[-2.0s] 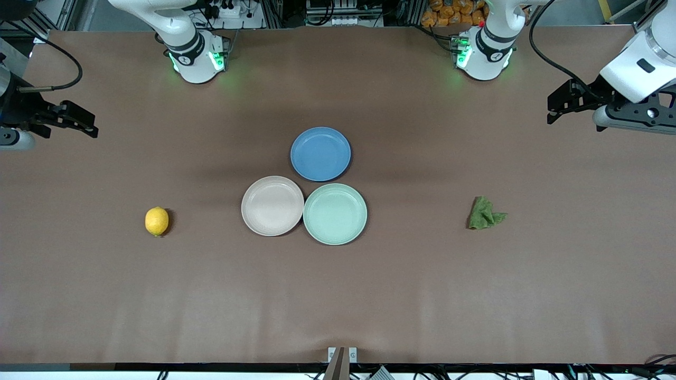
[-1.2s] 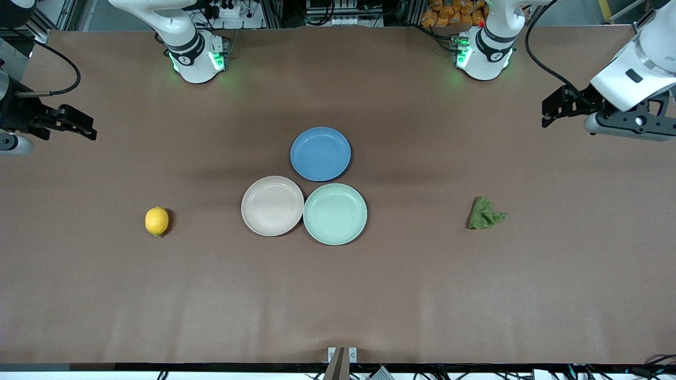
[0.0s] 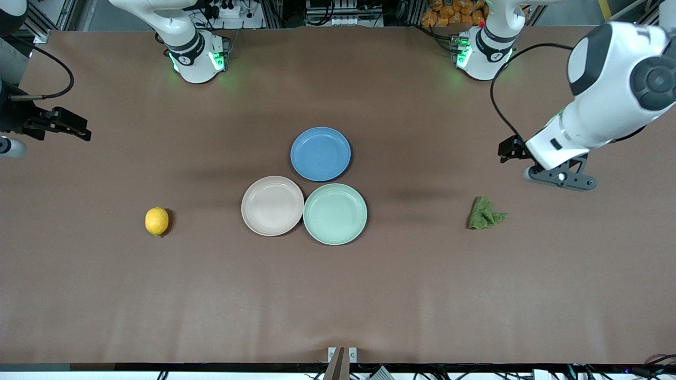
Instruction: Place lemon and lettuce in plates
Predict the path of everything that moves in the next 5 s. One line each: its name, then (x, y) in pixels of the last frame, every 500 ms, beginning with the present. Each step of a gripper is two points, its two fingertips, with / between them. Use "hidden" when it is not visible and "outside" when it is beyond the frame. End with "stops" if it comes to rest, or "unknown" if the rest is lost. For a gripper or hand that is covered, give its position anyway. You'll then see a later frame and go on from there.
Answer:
robot's left gripper: (503, 160)/(540, 167) (493, 174)/(527, 180) (487, 179)/(521, 186) (486, 186)/(518, 194) (476, 181)/(505, 191) (469, 188)/(496, 199) (474, 199)/(501, 210) (469, 205)/(495, 215) (468, 205)/(494, 216) (474, 208)/(497, 217) (483, 213)/(487, 215)
robot's right gripper: (46, 136)/(88, 137) (46, 136)/(89, 137) (47, 136)/(89, 137) (47, 136)/(90, 136) (53, 143)/(94, 143) (86, 174)/(123, 173) (114, 202)/(146, 199) (124, 221)/(154, 217) (134, 223)/(163, 219) (140, 225)/(167, 221) (146, 225)/(165, 222)

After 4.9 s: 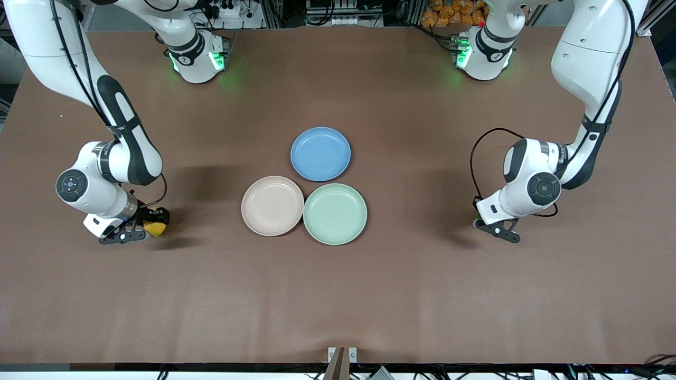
yellow lemon: (155, 223) (155, 223) (152, 226) (161, 226) (194, 223) (238, 208) (258, 202) stops
green lettuce leaf: hidden hidden hidden hidden (428, 214) (394, 205) (367, 200) (351, 198) (345, 202) (342, 207) (339, 212)
robot's left gripper: (481, 212)/(489, 215) (484, 215)/(486, 216) (481, 219)/(483, 220) (468, 222)/(470, 222) (414, 208)/(415, 209) (379, 198)/(381, 198) (355, 193)/(357, 193) (342, 194)/(343, 194) (333, 197)/(347, 194) (336, 204)/(364, 197) (370, 223)/(399, 214)
robot's right gripper: (146, 225)/(165, 222) (146, 225)/(165, 222) (142, 229)/(162, 226) (150, 230)/(171, 227) (186, 227)/(206, 221) (230, 209)/(248, 200) (249, 201)/(267, 191) (256, 207)/(273, 198) (250, 214)/(274, 202) (213, 221)/(241, 211) (159, 230)/(188, 225)

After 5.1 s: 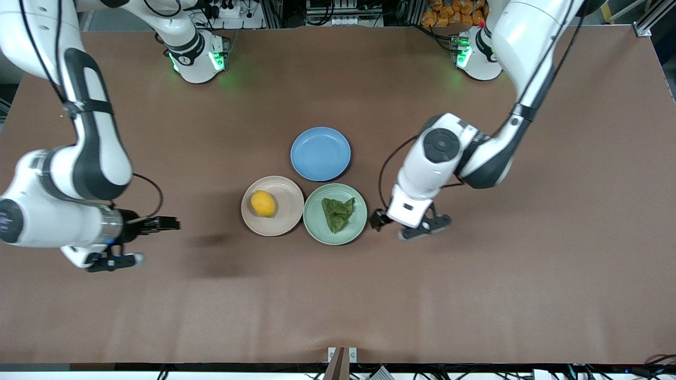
robot's left gripper: (378, 229)/(407, 219) (411, 242)/(439, 231) (431, 236)/(461, 228) (447, 210)/(478, 210) (466, 192)/(500, 194) (481, 169)/(518, 171) (495, 157)/(536, 162) (512, 137)/(554, 141) (524, 129)/(568, 133) (534, 128)/(580, 130) (540, 129)/(588, 130)
robot's right gripper: (148, 231)/(177, 226) (90, 229)/(123, 226) (49, 204)/(87, 203) (34, 164)/(74, 165) (33, 149)/(73, 150) (35, 145)/(75, 146) (41, 153)/(82, 153) (39, 160)/(80, 160) stops

